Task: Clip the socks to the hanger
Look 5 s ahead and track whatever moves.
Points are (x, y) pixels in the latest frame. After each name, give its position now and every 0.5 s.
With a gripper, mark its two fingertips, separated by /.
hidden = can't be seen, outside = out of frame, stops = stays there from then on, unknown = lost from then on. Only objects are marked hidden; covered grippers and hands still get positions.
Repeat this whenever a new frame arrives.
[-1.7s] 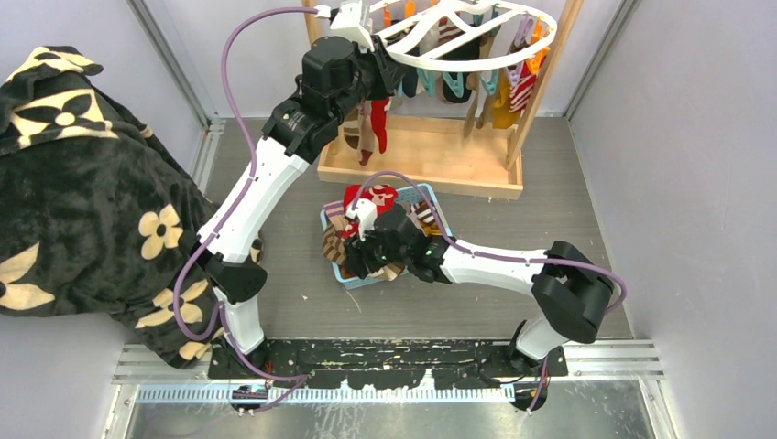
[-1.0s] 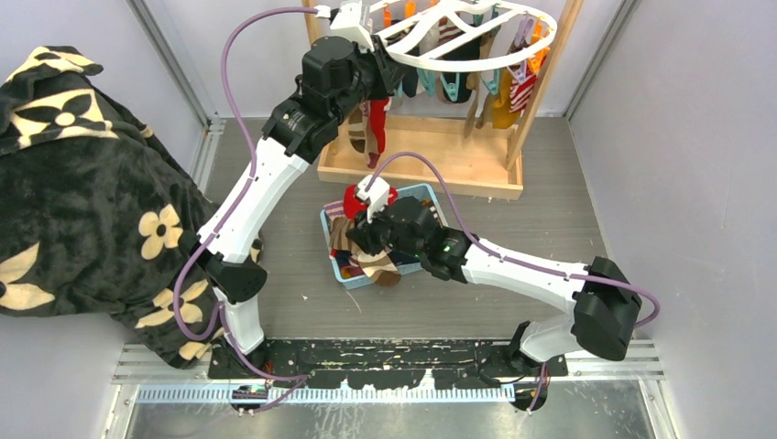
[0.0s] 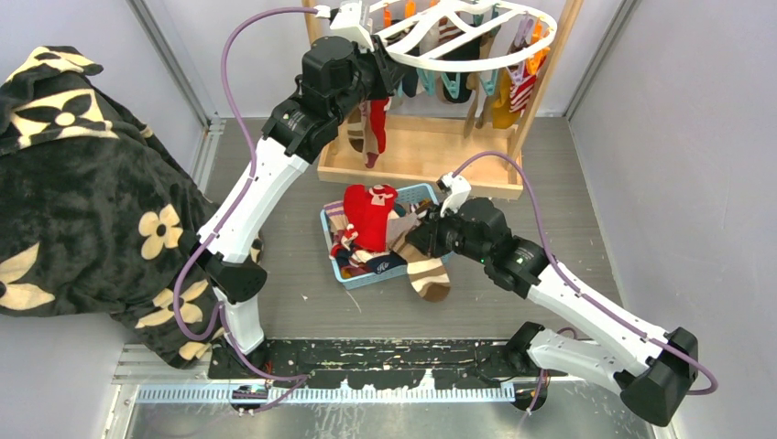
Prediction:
brown striped sock: (420, 263) (418, 267) (416, 272) (414, 275) (413, 276) (412, 276) (410, 274) (408, 274) (408, 274) (408, 274) (412, 252)
robot's right gripper: (407, 236)/(410, 235) (406, 265)/(421, 262) (405, 247)/(419, 248) (405, 244)/(417, 247) (404, 247)/(416, 250) (400, 248)/(410, 252) (394, 238)/(401, 242) (392, 240)/(398, 244) (391, 241)/(395, 245) (390, 239)/(393, 242) (395, 221)/(395, 221)

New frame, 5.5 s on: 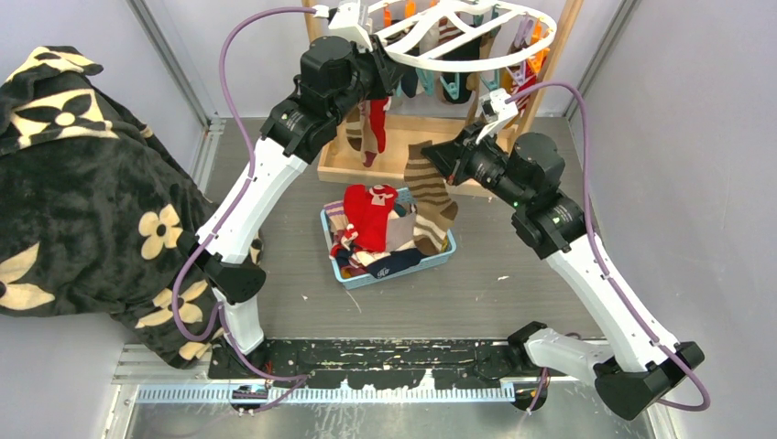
brown striped sock: (430, 198) (408, 158) (397, 160) (403, 158) (399, 155) (394, 148) (404, 142) (406, 131) (417, 130) (411, 139) (414, 137)
robot's left gripper: (394, 68)/(400, 67) (396, 71)/(402, 70) (394, 69)/(400, 69) (396, 69)/(403, 69) (396, 71)/(403, 70) (396, 70)/(403, 70) (387, 70)/(413, 70) (384, 70)/(413, 70) (373, 70)/(405, 70) (373, 88)/(405, 94) (407, 113)/(432, 122)
robot's right gripper: (425, 148)/(425, 148) (400, 127)/(400, 127) (393, 113)/(393, 113) (398, 108)/(398, 108) (394, 108)/(394, 108) (395, 98)/(395, 98) (398, 95)/(398, 95) (387, 103)/(405, 96) (445, 112)/(468, 106) (443, 127)/(465, 122) (451, 167)/(474, 166)

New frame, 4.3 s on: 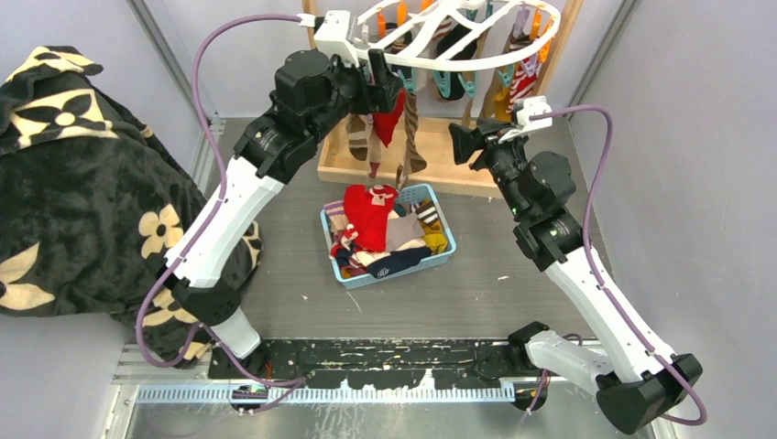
brown striped sock: (409, 139) (413, 138) (416, 135) (412, 132) (397, 131) stops
robot's left gripper: (366, 78)/(401, 81) (387, 110)/(414, 118) (433, 114)/(454, 122) (415, 92)/(434, 96) (405, 89)/(424, 93) (397, 86)/(416, 89) stops
robot's right gripper: (451, 124)/(476, 119) (443, 158)/(465, 154) (454, 167)/(477, 167) (453, 165)/(476, 165) (447, 151)/(469, 151) (432, 132)/(453, 132) (420, 133)/(442, 132) (419, 122)/(442, 120) (413, 100)/(440, 96) (421, 93)/(448, 87) (424, 85)/(438, 80)

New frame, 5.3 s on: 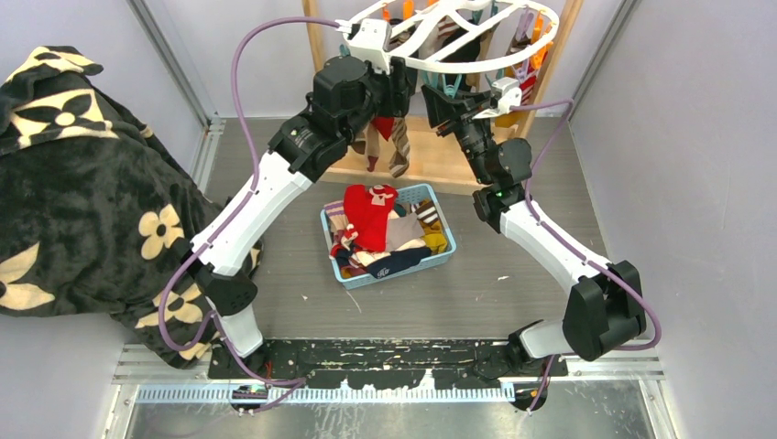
robot's left gripper: (387, 81)/(410, 85) (395, 71)/(428, 72) (414, 79)/(435, 78) (413, 73)/(435, 72) (420, 69)/(431, 68) (417, 75)/(426, 75) (415, 76)/(424, 76) (410, 76)/(419, 76) stops
robot's right gripper: (425, 85)/(432, 82) (420, 84)/(427, 81) (417, 81)/(423, 79) (416, 81)/(422, 78) (413, 81)/(422, 76) (429, 106)/(451, 98) (417, 177)/(437, 172) (387, 223)/(408, 218) (382, 245)/(402, 230) (390, 270)/(404, 257) (397, 262)/(397, 262)

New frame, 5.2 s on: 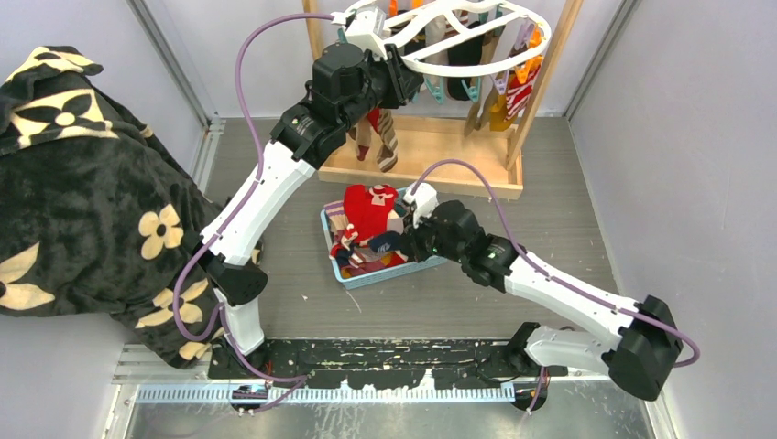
navy sock with cream and red cuff: (393, 244) (395, 226) (392, 230) (390, 244) (388, 253) (387, 252) (388, 253) (396, 234) (406, 208) (413, 179) (419, 151)
robot's right gripper: (399, 239)/(399, 239) (400, 213)/(400, 213) (380, 251)/(394, 240) (378, 227)/(394, 224) (369, 233)/(380, 232) (364, 230)/(372, 229) (370, 239)/(378, 238) (374, 231)/(376, 231) (393, 192)/(394, 192) (418, 137)/(419, 136) (422, 112)/(422, 112)

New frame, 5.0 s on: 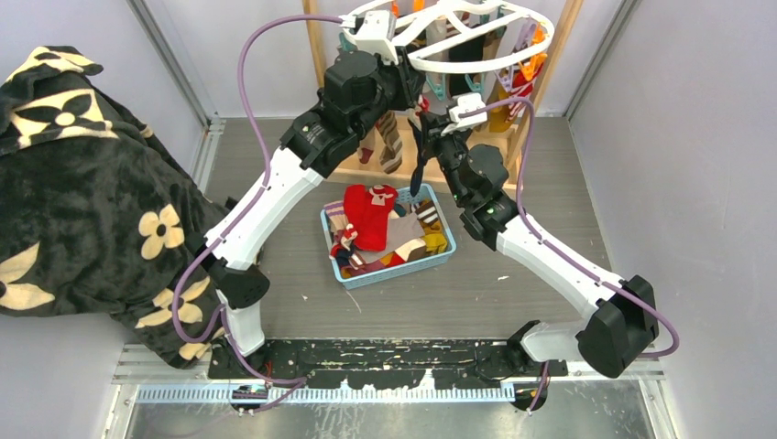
navy sock with cream and red cuff: (419, 149) (415, 142) (408, 142) (407, 142) (406, 141) (405, 139) (407, 138) (409, 139) (412, 137) stops
robot's left gripper: (410, 74)/(419, 74) (409, 73)/(418, 73) (408, 72)/(418, 72) (409, 73)/(419, 73) (409, 72)/(419, 73) (409, 71)/(419, 72) (410, 69)/(420, 70) (395, 71)/(430, 73) (379, 76)/(424, 79) (306, 116)/(349, 121) (272, 193)/(306, 195)
robot's right gripper: (422, 112)/(422, 112) (417, 107)/(418, 106) (410, 107)/(411, 107) (407, 107)/(408, 107) (407, 103)/(408, 103) (407, 100)/(408, 100) (408, 98)/(409, 98) (411, 99)/(412, 98) (398, 104)/(419, 99) (416, 146)/(454, 140) (497, 186)/(529, 204)

